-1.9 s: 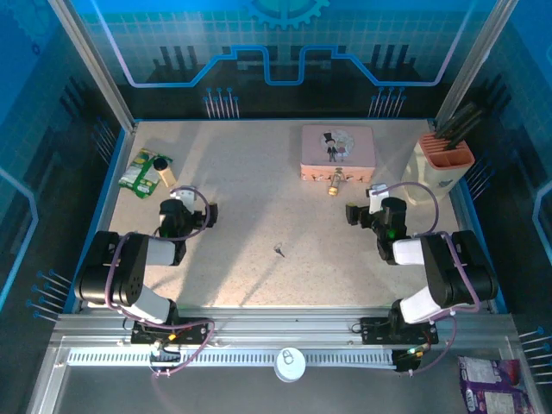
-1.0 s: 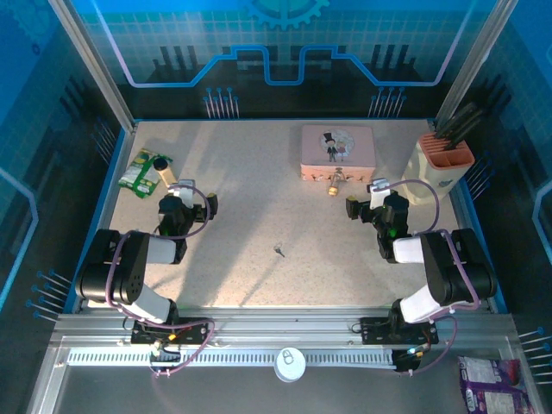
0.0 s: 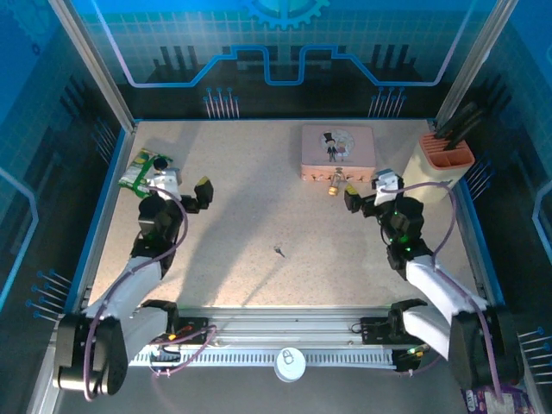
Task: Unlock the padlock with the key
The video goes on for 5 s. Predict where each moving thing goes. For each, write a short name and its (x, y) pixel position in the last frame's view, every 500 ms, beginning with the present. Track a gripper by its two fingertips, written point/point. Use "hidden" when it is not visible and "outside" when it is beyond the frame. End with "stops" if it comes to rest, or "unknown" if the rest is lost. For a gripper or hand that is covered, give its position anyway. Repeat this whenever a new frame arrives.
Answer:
robot's left gripper: (175, 178)/(205, 178) (163, 209)/(187, 195) (212, 235)/(236, 229) (213, 240)/(236, 238) (212, 240)/(236, 238) (213, 239)/(236, 237) (213, 239)/(237, 237) (214, 239)/(238, 237) (237, 238)/(258, 244) (262, 228)/(276, 242) (277, 226)/(284, 241)
robot's right gripper: (350, 185)/(381, 175) (360, 192)/(388, 192) (295, 245)/(321, 232) (271, 250)/(288, 239) (271, 250)/(280, 245) (274, 252)/(280, 248) (277, 249)/(279, 248) (281, 245)/(281, 244) (281, 228)/(282, 228) (285, 216)/(285, 216) (290, 221)/(290, 221)

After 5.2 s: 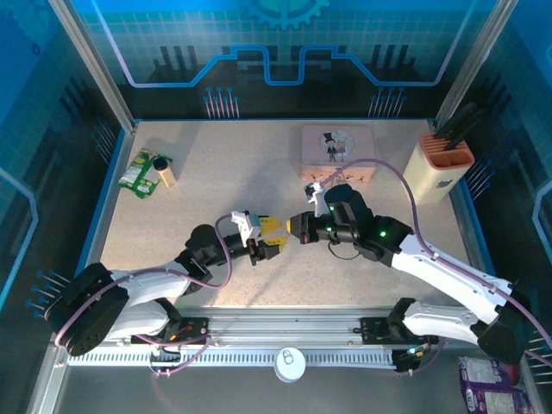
small metal key: hidden hidden hidden hidden hidden (299, 214) (300, 216) (297, 230) (297, 237) (296, 239) (296, 241)
robot's left gripper: (282, 224)/(287, 238) (286, 226)/(290, 236) (289, 230)/(291, 237) (290, 233)/(290, 235) (293, 230)/(293, 230) (301, 215)/(301, 215) (293, 217)/(293, 217) (292, 236)/(293, 236) (292, 240)/(292, 240) stops
robot's right gripper: (289, 224)/(289, 224) (287, 226)/(288, 225) (288, 225)/(288, 225) (289, 223)/(289, 223) (292, 221)/(301, 219) (329, 229)/(345, 224) (322, 239)/(335, 230) (305, 246)/(312, 232) (302, 245)/(307, 233) (298, 246)/(301, 236) (298, 244)/(300, 238)

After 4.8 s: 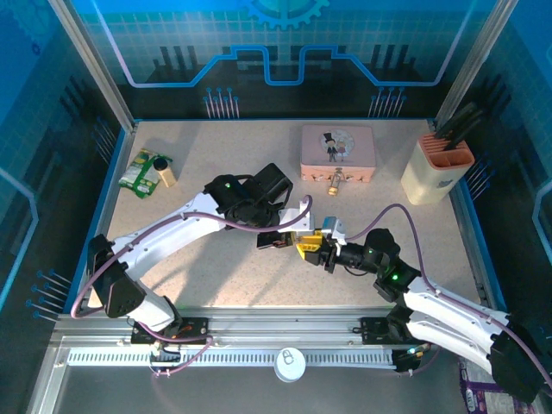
small metal key: (296, 241) (295, 241) (299, 231) (297, 226) (298, 221) (300, 219) (300, 220) (298, 222) (300, 216) (301, 230) (300, 234)
robot's left gripper: (292, 242)/(292, 243) (291, 245)/(291, 245) (288, 224)/(290, 232) (291, 213)/(294, 223) (295, 216)/(296, 226) (296, 220)/(297, 226) (296, 219)/(297, 227) (297, 223)/(297, 224) (296, 217)/(296, 217) (297, 229)/(297, 230) (296, 232)/(296, 233)
robot's right gripper: (298, 245)/(300, 238) (298, 243)/(298, 242) (304, 233)/(304, 233) (306, 222)/(307, 222) (304, 222)/(304, 221) (306, 220)/(306, 220) (306, 222)/(306, 221) (304, 224)/(305, 223) (308, 232)/(315, 219) (307, 237)/(313, 226) (303, 239)/(306, 233)

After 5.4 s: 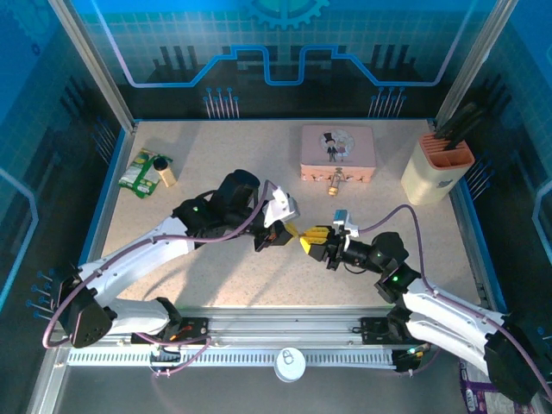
small metal key: (300, 236) (300, 237) (300, 237) (300, 237) (300, 236) (324, 225) (362, 230) (375, 236) stops
robot's left gripper: (297, 235)/(297, 236) (297, 236)/(297, 237) (297, 236)/(297, 236) (297, 236)/(297, 236) (296, 235)/(297, 236) (282, 193)/(292, 205) (296, 194)/(313, 199) (320, 186)/(339, 189) (322, 184)/(341, 185) (323, 188)/(340, 189) (326, 187)/(340, 188)
robot's right gripper: (302, 239)/(304, 234) (301, 239)/(303, 235) (302, 239)/(304, 235) (302, 239)/(304, 236) (303, 237)/(303, 236) (325, 225)/(326, 225) (371, 232)/(372, 232) (378, 238)/(379, 238) (379, 241)/(380, 241) stops

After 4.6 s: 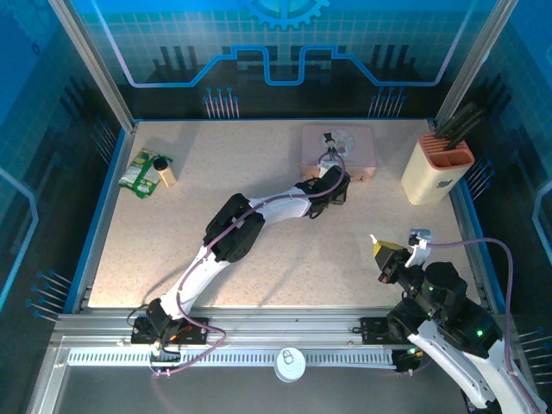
small metal key: (373, 239) (372, 239) (369, 241) (358, 242) (344, 242) (341, 242) (341, 242) (339, 243) (337, 244) (332, 244) (322, 248)
pink tin box: (338, 154) (338, 154) (334, 155) (320, 160) (297, 172) (291, 185) (293, 188) stops
robot's left gripper: (324, 189)/(339, 190) (326, 187)/(340, 188) (329, 188)/(337, 188) (308, 192)/(316, 191) (274, 203)/(282, 202) (276, 221)/(284, 221) (284, 227)/(296, 227) (277, 228)/(292, 229) (285, 226)/(295, 227) (291, 226)/(294, 226) (294, 227)/(296, 227)
robot's right gripper: (377, 242)/(378, 242) (376, 243)/(376, 243) (375, 244)/(375, 244) (363, 245)/(363, 245) (347, 246)/(347, 246) (344, 245)/(345, 245) (344, 245)/(345, 245) (343, 246)/(344, 246) (341, 248)/(341, 248) (334, 248)/(335, 248) (325, 251)/(325, 251)

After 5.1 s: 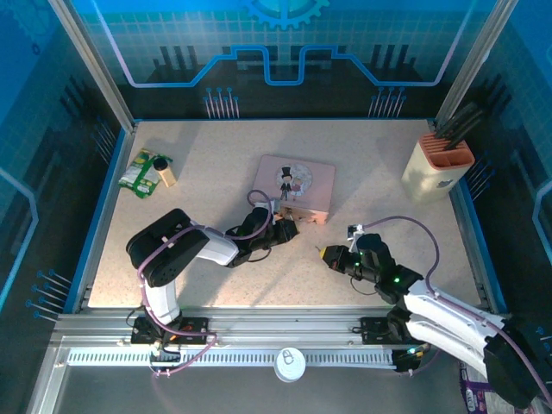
small metal key: (319, 249) (313, 243) (310, 239) (308, 241) (308, 240) (308, 237) stops
brass padlock: (292, 223) (297, 224) (300, 224) (302, 223) stops
robot's left gripper: (294, 227)/(296, 227) (298, 229)/(300, 228) (299, 228)/(301, 227) (302, 224)/(303, 223) stops
robot's right gripper: (323, 252)/(323, 252) (317, 246)/(317, 246) (313, 241)/(313, 242) (311, 244)/(311, 244) (311, 241)/(311, 241) (311, 238)/(311, 239) stops

